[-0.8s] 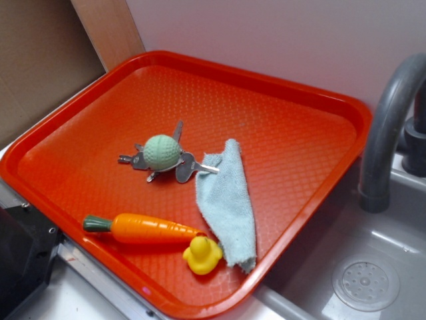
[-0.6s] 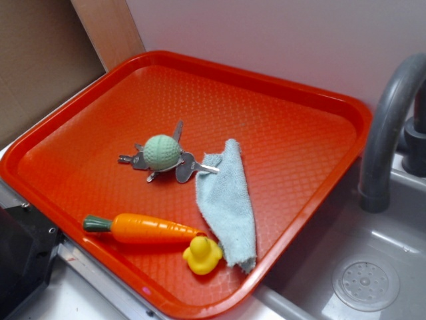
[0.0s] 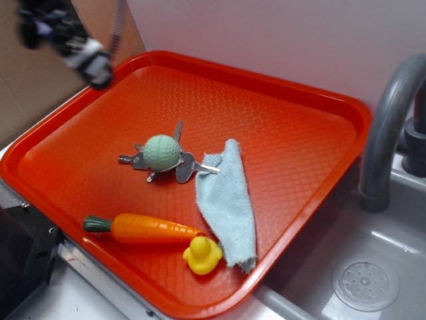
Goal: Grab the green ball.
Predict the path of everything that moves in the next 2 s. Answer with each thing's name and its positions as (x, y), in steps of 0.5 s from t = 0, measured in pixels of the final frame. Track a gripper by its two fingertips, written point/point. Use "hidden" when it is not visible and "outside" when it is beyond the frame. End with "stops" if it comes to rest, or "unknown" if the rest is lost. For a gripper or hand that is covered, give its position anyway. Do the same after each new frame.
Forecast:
green dimpled ball: (162, 152) (162, 152) (162, 152) (161, 155) (132, 129)
bunch of metal keys: (166, 160) (166, 160) (166, 160) (166, 160) (160, 167)
robot's right gripper: (72, 48)/(101, 69) (150, 105)/(170, 128) (156, 126)/(173, 150) (168, 140)/(183, 160) (144, 114)/(157, 128)

